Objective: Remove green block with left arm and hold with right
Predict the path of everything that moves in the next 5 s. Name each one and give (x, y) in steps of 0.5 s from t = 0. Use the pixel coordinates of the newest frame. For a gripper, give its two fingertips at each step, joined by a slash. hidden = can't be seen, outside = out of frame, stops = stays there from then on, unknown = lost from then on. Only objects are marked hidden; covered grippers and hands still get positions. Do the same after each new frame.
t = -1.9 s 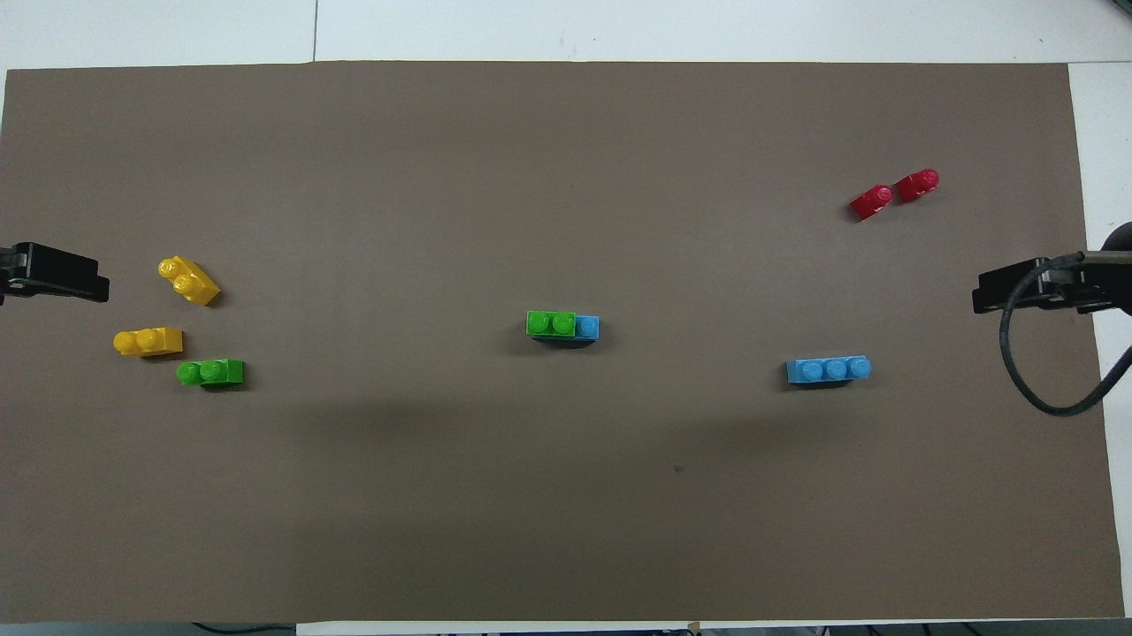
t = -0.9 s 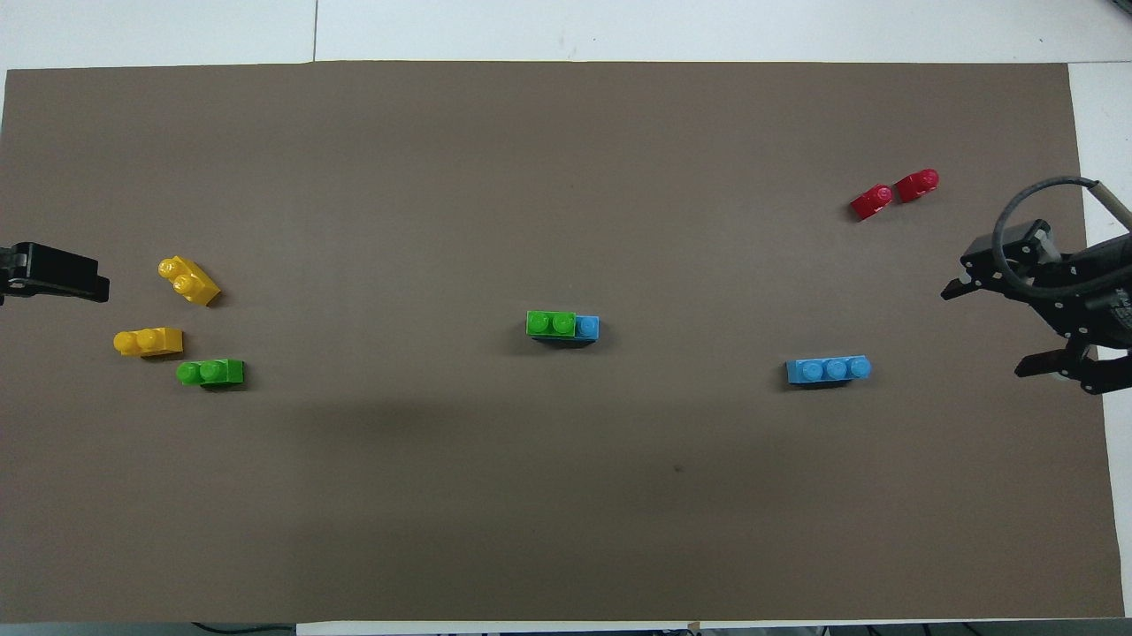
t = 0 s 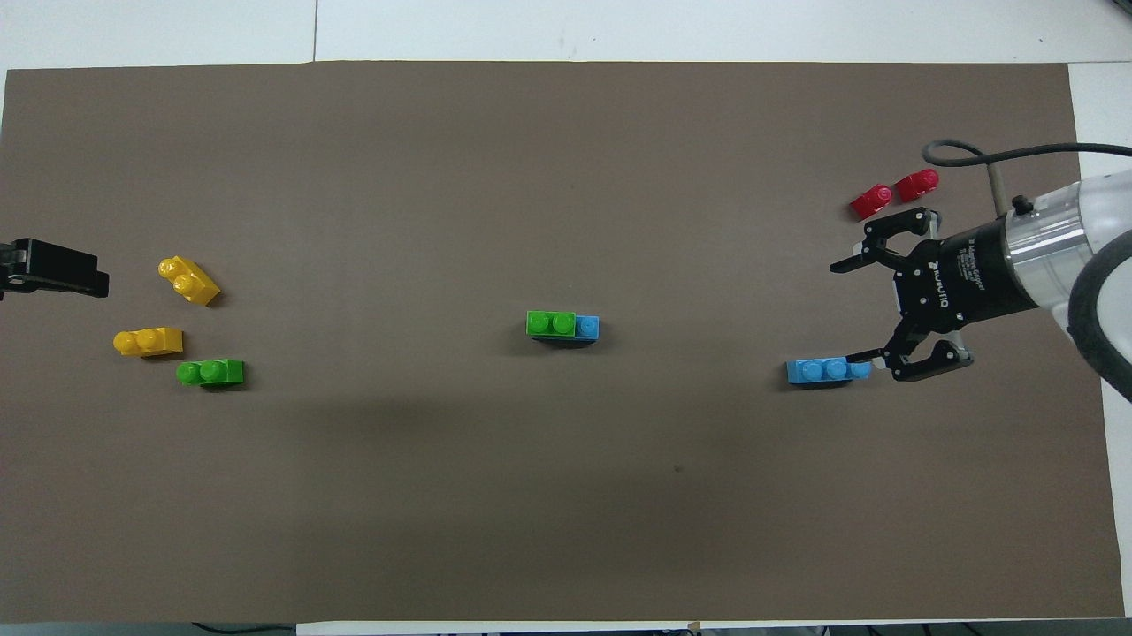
robot's left gripper: (94, 283)/outside (106, 283)/(6, 286) (114, 284)/(15, 286) (118, 288)/(20, 290) (139, 287)/(42, 299) (209, 290)/(115, 322) (289, 279)/(223, 343) (372, 289)/(329, 365) (454, 303)/(433, 382) (506, 310)/(498, 384) (526, 312)/(529, 383)
robot's right gripper: (853, 355)/(838, 273) (790, 343)/(779, 265) (748, 341)/(740, 266) (709, 339)/(704, 268) (695, 343)/(691, 274) (678, 346)/(674, 279) (651, 352)/(648, 287) (631, 354)/(630, 291) (614, 357)/(615, 295) (594, 362)/(597, 301) (587, 363)/(591, 303)

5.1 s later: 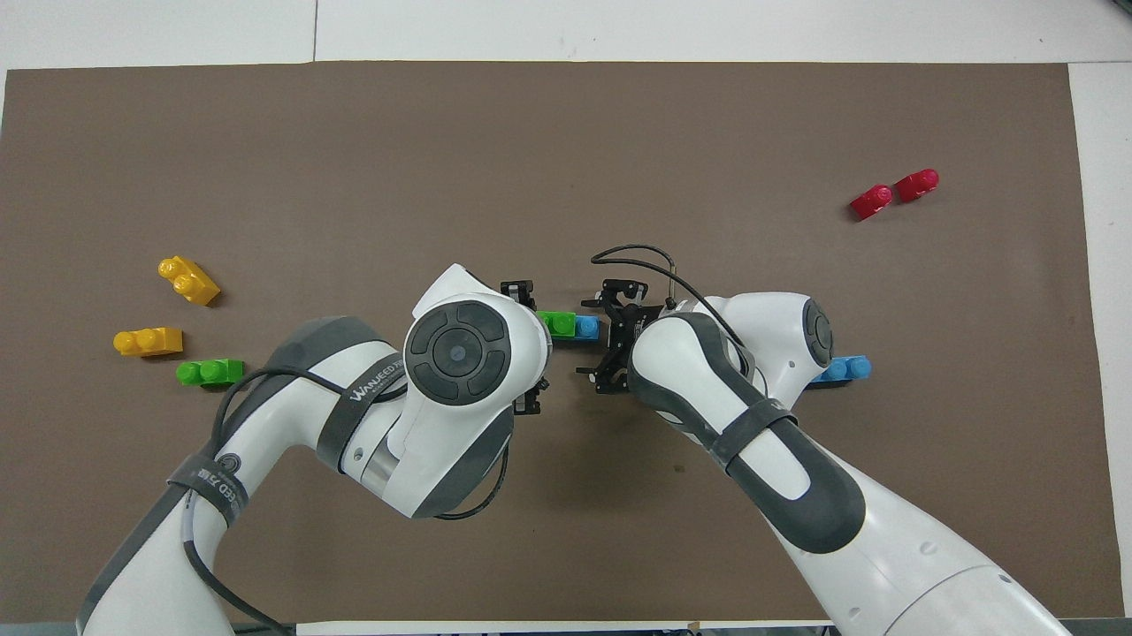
green block: (552, 325) (552, 325) hidden hidden hidden hidden hidden hidden (455, 292) (380, 279) (327, 292)
long blue block: (564, 329) (564, 329) (564, 329) (564, 334) (564, 334) (564, 333) (562, 329) (562, 329) (564, 327) (584, 314) (715, 286)
robot's left gripper: (526, 309)/(531, 379) (533, 293)/(540, 360) (536, 293)/(543, 358) (540, 296)/(548, 361) (539, 296)/(546, 361) (541, 314)/(543, 343) (541, 315)/(543, 339) (505, 296)/(508, 322) (441, 279)/(442, 305) (367, 260)/(361, 286) (319, 272)/(306, 294)
robot's right gripper: (582, 366)/(586, 305) (581, 366)/(584, 307) (580, 357)/(583, 312) (578, 345)/(579, 323) (578, 346)/(578, 323) (578, 344)/(578, 322) (578, 341)/(579, 319) (578, 339)/(579, 316) (579, 339)/(579, 316) (594, 321)/(594, 298) (733, 280)/(730, 256)

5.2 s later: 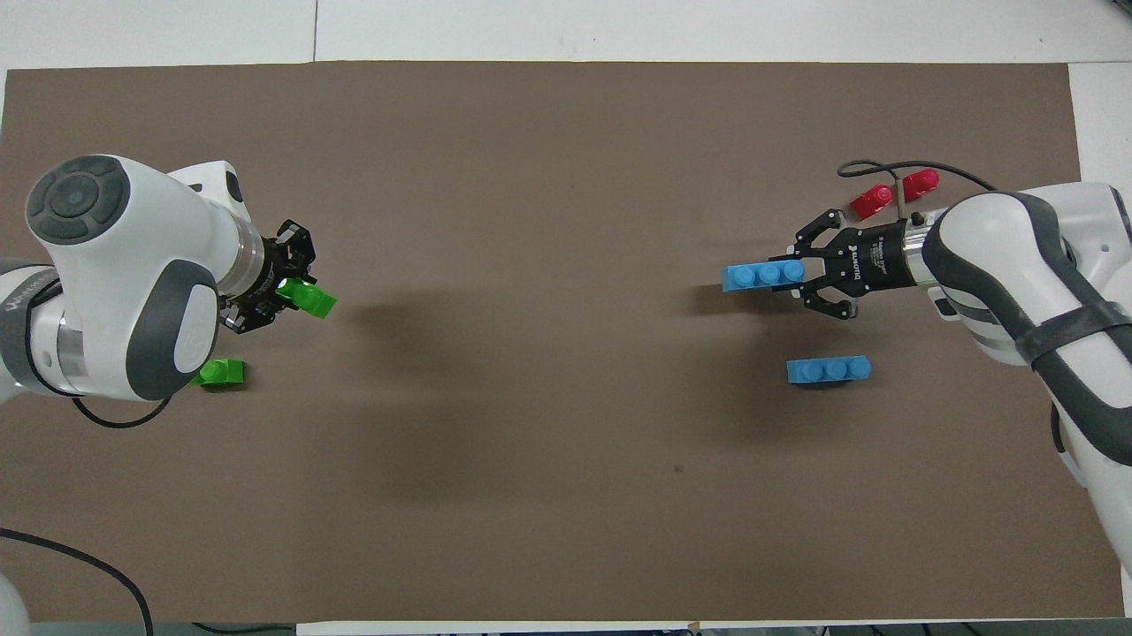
green block: (308, 297) (283, 305) (274, 309) (278, 310) (270, 309) stops
long blue block: (762, 276) (815, 292) (819, 293) (814, 290) stops
robot's left gripper: (306, 277)/(292, 299) (282, 285)/(267, 305) (273, 289)/(258, 308) (278, 290)/(264, 308) (267, 288)/(253, 306) (268, 288)/(254, 308) (272, 266)/(235, 316) (223, 228)/(171, 280) (130, 235)/(47, 267) (83, 275)/outside (82, 305)/outside
robot's right gripper: (773, 285)/(770, 262) (828, 302)/(825, 279) (829, 303)/(827, 280) (825, 298)/(823, 275) (822, 296)/(820, 274) (845, 294)/(838, 231) (903, 273)/(891, 204) (976, 270)/(935, 211) (1032, 280)/(959, 240) (1036, 253)/(945, 239) (1076, 271)/(978, 269)

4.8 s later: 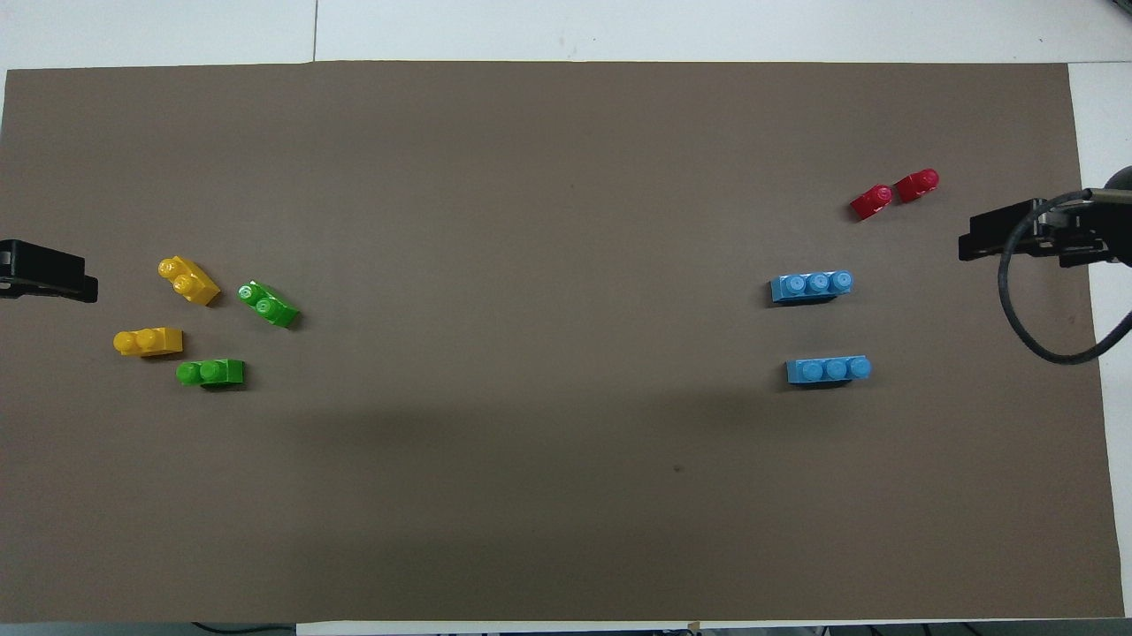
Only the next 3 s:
robot's left gripper: (83, 290)/outside (74, 313)/outside (79, 306)/outside (82, 303)/outside (94, 292)/outside (93, 286)/outside (84, 288)/outside
robot's right gripper: (1063, 256)/(968, 250) (1098, 286)/(996, 285) (1105, 295)/(1002, 294) (1126, 296)/(1019, 295) stops

